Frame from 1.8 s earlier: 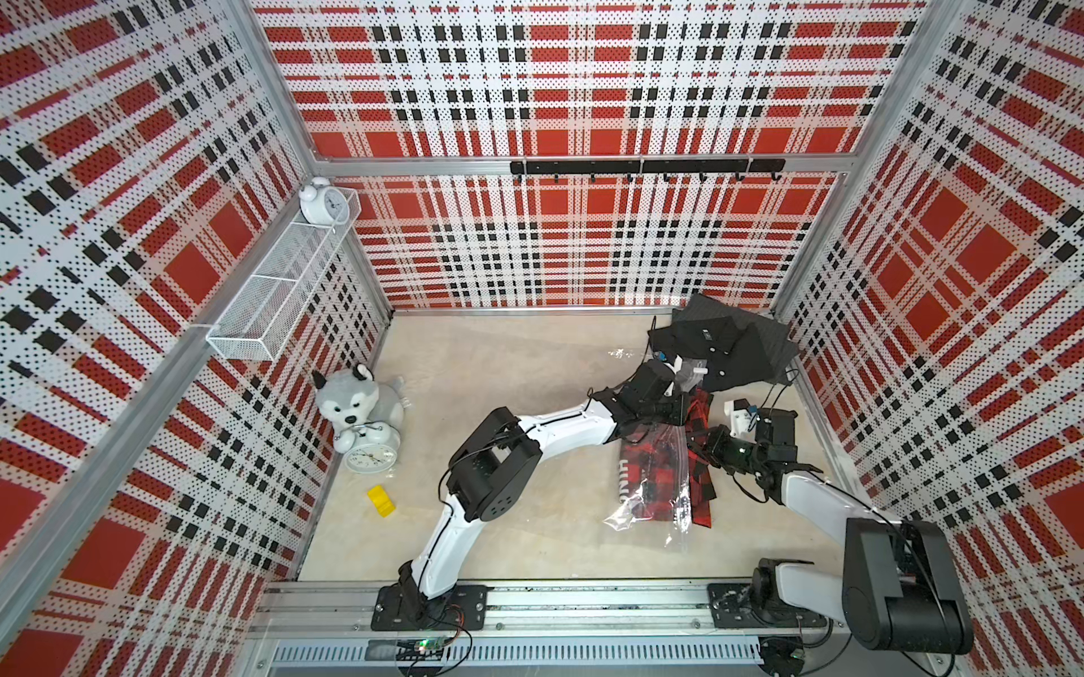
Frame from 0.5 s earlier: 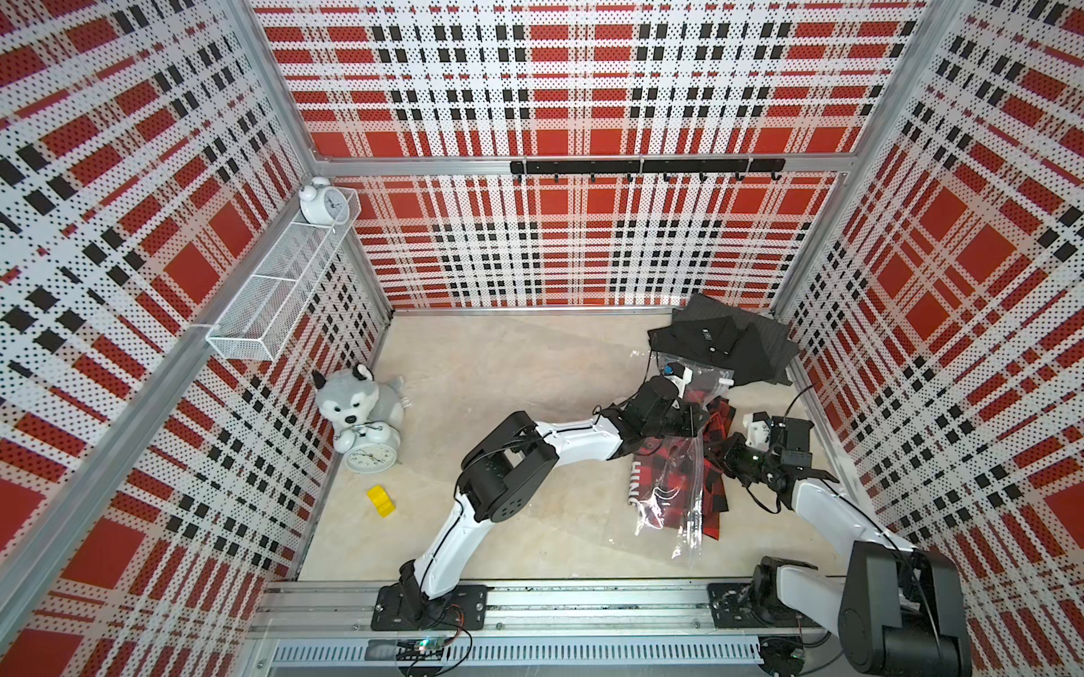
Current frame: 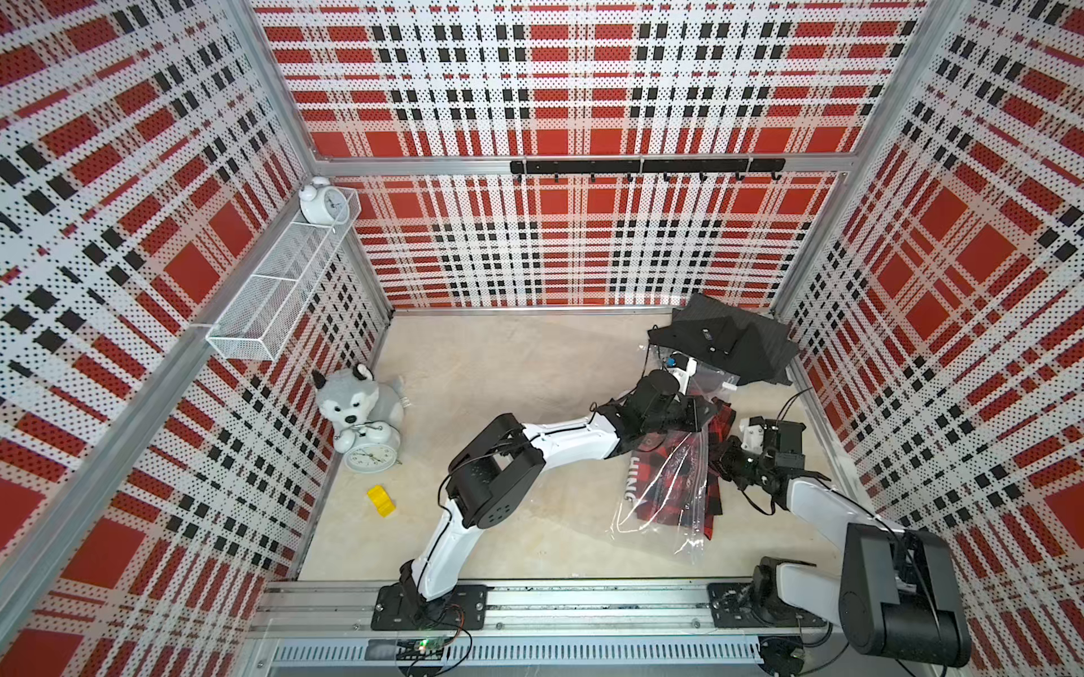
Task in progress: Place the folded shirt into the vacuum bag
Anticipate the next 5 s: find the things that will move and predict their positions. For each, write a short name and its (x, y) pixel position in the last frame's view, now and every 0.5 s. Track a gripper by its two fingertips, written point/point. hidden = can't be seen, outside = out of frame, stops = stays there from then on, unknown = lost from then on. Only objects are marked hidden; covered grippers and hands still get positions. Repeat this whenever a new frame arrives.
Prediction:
clear plastic vacuum bag: (671, 455) (669, 452) (661, 449) (652, 445) (648, 443) (645, 441) (641, 439) (634, 432) (623, 425) (616, 422) (613, 419)
red plaid folded shirt: (679, 465) (664, 464) (645, 455) (633, 450) (625, 442) (617, 433) (609, 427) (606, 429) (604, 429) (602, 426) (599, 421)
robot's left gripper: (716, 410)/(716, 410) (717, 409)/(717, 409) (715, 404)/(716, 404) (706, 398)/(706, 398) (705, 398)/(705, 398) (710, 401)/(710, 401) (702, 391)/(702, 391) (683, 383)/(683, 383) (655, 364)/(655, 364) (651, 363)/(651, 363) (645, 354)/(646, 354)
robot's right gripper: (700, 452)/(702, 455) (679, 440)/(681, 443) (665, 439)/(667, 442) (669, 438)/(691, 460) (666, 478)/(673, 485) (648, 453)/(651, 456) (634, 445)/(642, 454) (624, 438)/(633, 447) (656, 435)/(674, 448) (692, 443)/(723, 459) (673, 452)/(690, 461)

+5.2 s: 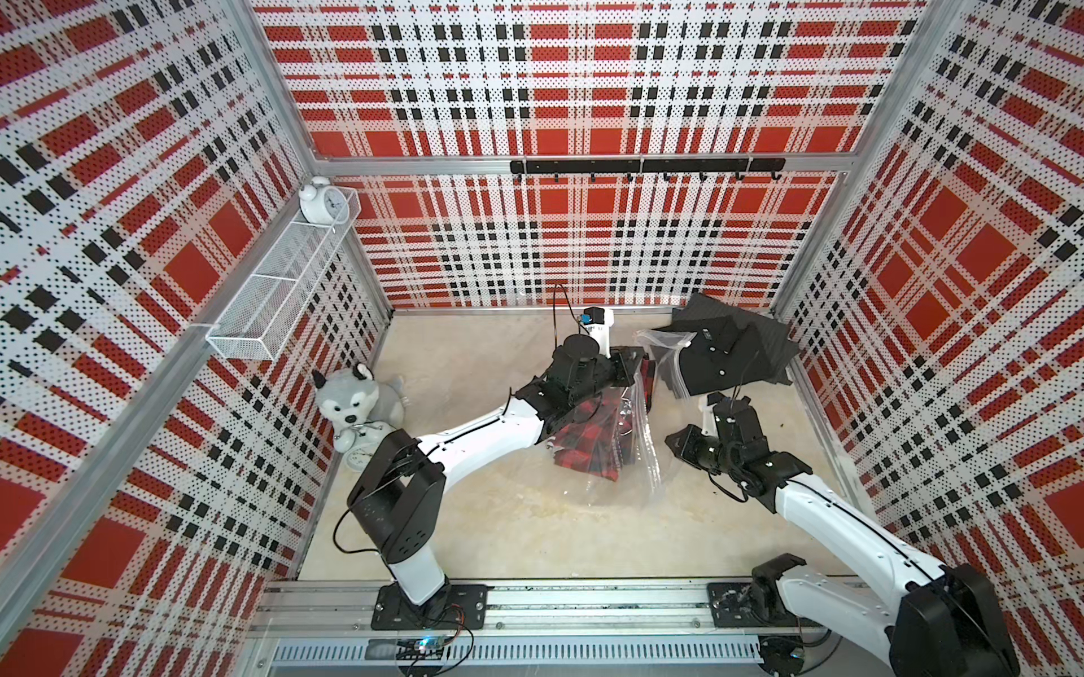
clear plastic vacuum bag: (611, 418) (594, 371) (591, 347) (581, 333) (581, 314) (580, 295) (563, 280) (576, 313) (595, 365) (589, 396) (562, 393)
red plaid folded shirt: (598, 420) (576, 389) (574, 384) (556, 379) (552, 380) (552, 386) (539, 398) (517, 398) (508, 400) (505, 397) (483, 385)
robot's left gripper: (640, 350)/(640, 350) (596, 296)/(596, 296) (584, 261)/(584, 261) (578, 233)/(578, 233) (566, 205)/(566, 205) (554, 178)/(554, 178) (517, 141)/(517, 141) (524, 142)/(524, 142) (662, 280)/(662, 280) (666, 348)/(666, 348) (612, 346)/(612, 346)
robot's right gripper: (667, 440)/(671, 442) (644, 375)/(645, 376) (637, 342)/(638, 343) (627, 324)/(628, 325) (625, 301)/(625, 302) (625, 275)/(625, 276) (618, 248)/(617, 249) (613, 275)/(612, 276) (678, 406)/(679, 407) (673, 471)/(674, 472) (642, 458)/(643, 459)

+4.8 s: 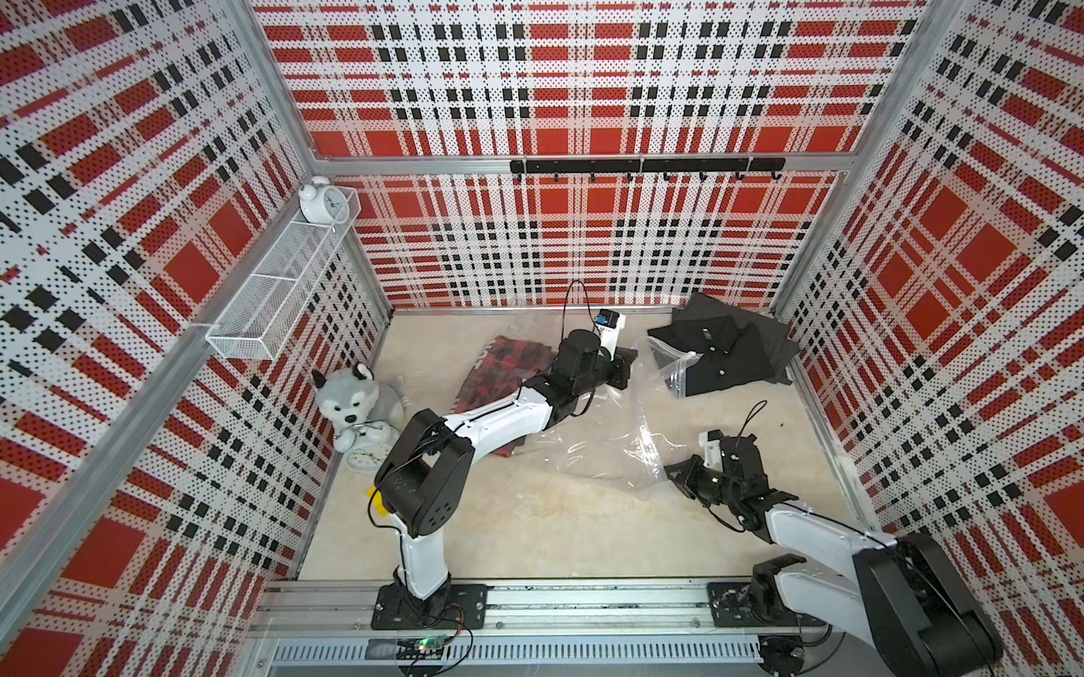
clear plastic vacuum bag: (576, 403) (542, 379) (540, 382) (537, 384) (535, 386) stops
red plaid folded shirt: (500, 391) (459, 376) stops
black folded shirt: (713, 352) (713, 352) (713, 352) (713, 352) (713, 353) (711, 361) (710, 371) stops
robot's left gripper: (634, 353)/(634, 353) (581, 326)/(581, 326) (601, 328)/(601, 328) (624, 344)/(624, 344) (609, 345)/(609, 345) (611, 347)/(611, 347) (612, 347)/(612, 347) (598, 340)/(598, 340) (575, 334)/(575, 334) stops
robot's right gripper: (662, 472)/(663, 473) (616, 428)/(617, 429) (642, 416)/(663, 433) (688, 382)/(710, 401) (668, 365)/(685, 382) (669, 390)/(690, 406) (687, 438)/(713, 458) (668, 379)/(694, 386) (643, 360)/(667, 360) (644, 367)/(661, 365) (660, 371)/(662, 371)

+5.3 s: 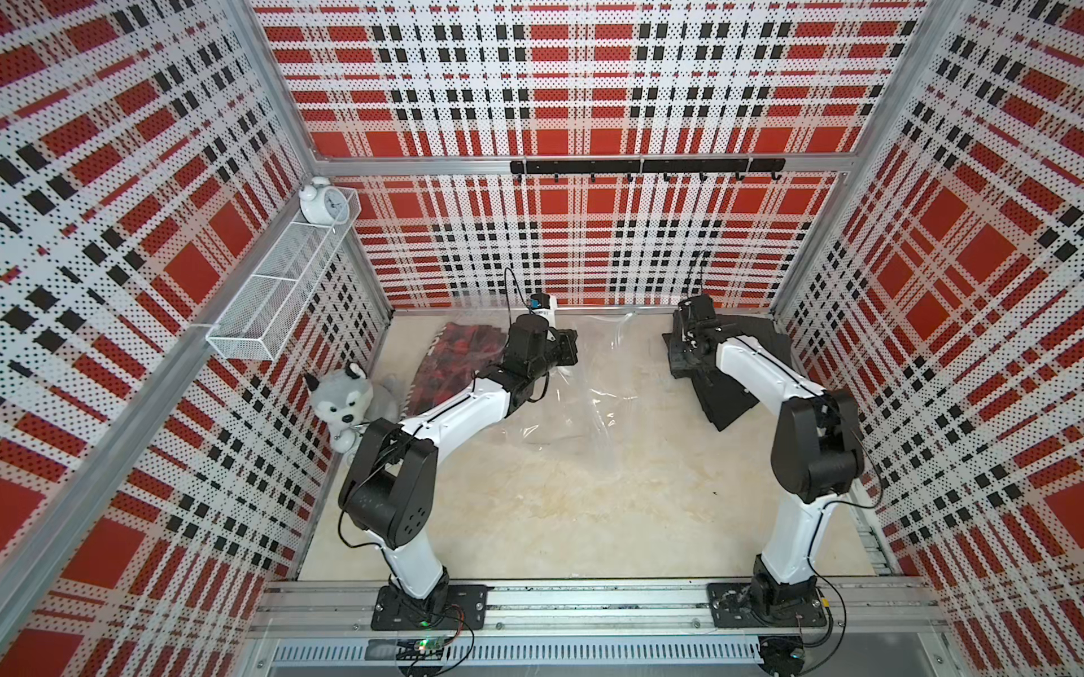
clear plastic vacuum bag: (528, 383) (530, 384) (533, 390) (535, 399) (538, 407) (538, 408) (537, 406) stops
black folded shirt: (725, 376) (733, 401) (731, 430) (725, 450) (720, 469) stops
robot's left gripper: (574, 334)/(575, 334) (581, 336)/(581, 336) (607, 344)/(607, 344) (628, 355)/(628, 355) (650, 397)/(650, 397) (632, 373)/(632, 373) (626, 377)/(626, 377) (627, 369)/(628, 369) (638, 361)/(638, 361) stops
robot's right gripper: (686, 356)/(687, 356) (708, 392)/(709, 393) (695, 455)/(697, 455) (677, 480)/(705, 488) (681, 435)/(708, 446) (647, 423)/(670, 436) (644, 405)/(651, 409) (664, 390)/(668, 392) (662, 373)/(677, 380) (684, 400)/(713, 409) (681, 407)/(714, 412)

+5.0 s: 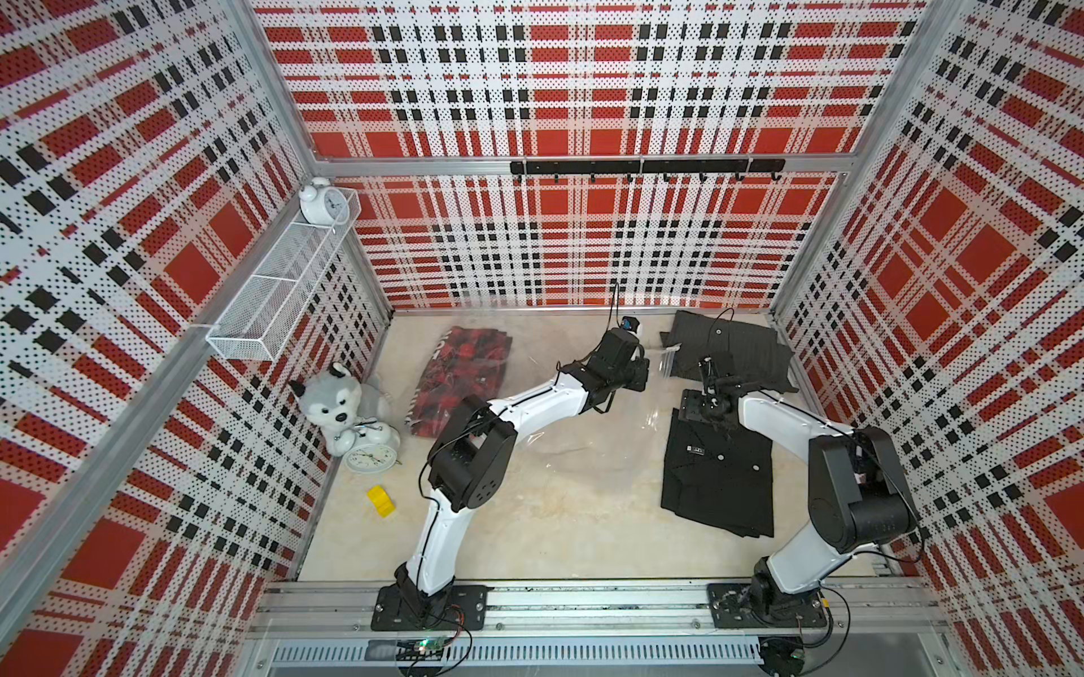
black folded shirt: (718, 471) (718, 471) (717, 468) (722, 473) (726, 471) (708, 453) stops
robot's left gripper: (640, 365)/(640, 365) (638, 367)/(638, 367) (639, 368)/(639, 368) (646, 373)/(646, 373) (656, 388)/(656, 388) (676, 392)/(676, 392) (678, 392)/(678, 392) (672, 411)/(672, 411) (678, 413)/(678, 413) (679, 401)/(679, 401) (682, 400)/(682, 400)
robot's right gripper: (684, 409)/(717, 415) (671, 417)/(704, 419) (669, 416)/(701, 417) (684, 420)/(689, 420) (695, 415)/(699, 416) (687, 394)/(691, 395) (676, 394)/(679, 396) (673, 398)/(675, 401) (669, 396)/(671, 399) (669, 386)/(683, 402) (689, 398)/(710, 418)

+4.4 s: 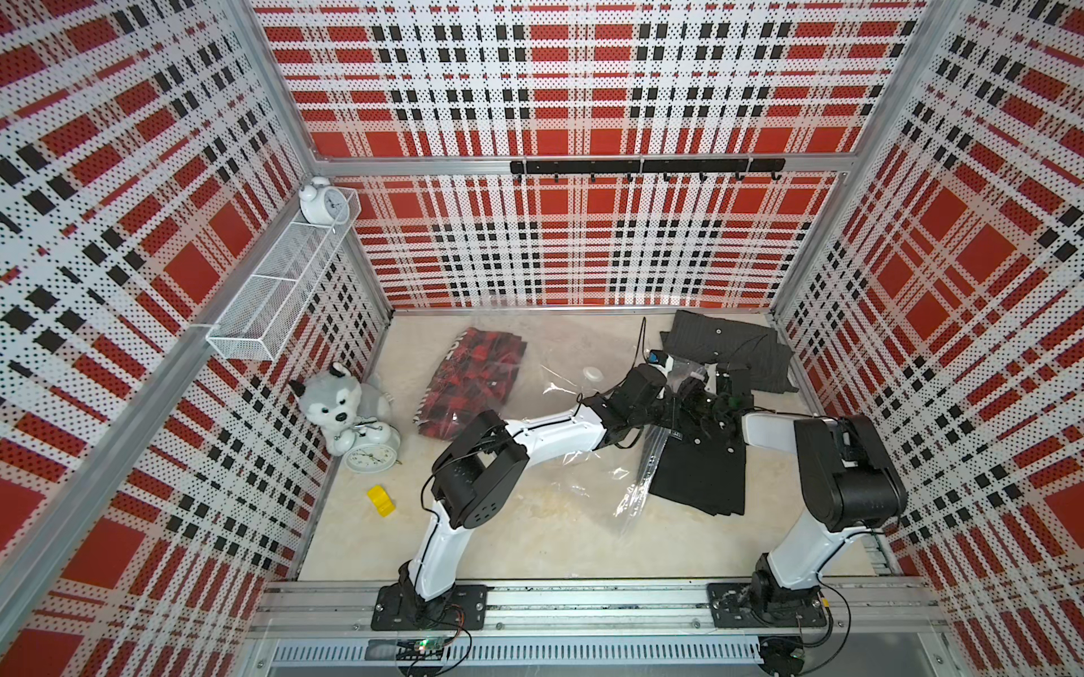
black folded shirt: (698, 454) (699, 451) (701, 449) (698, 449) (685, 447) (682, 447) (681, 447) (681, 447) (681, 447) (678, 446) (672, 445)
robot's right gripper: (667, 388)/(680, 402) (685, 398)/(705, 418) (740, 415)/(764, 443) (725, 462)/(740, 485) (699, 474)/(704, 481) (672, 479)/(679, 487) (694, 451)/(720, 479) (732, 451)/(755, 485) (722, 437)/(735, 456) (716, 446)/(718, 449) (703, 430)/(705, 433)

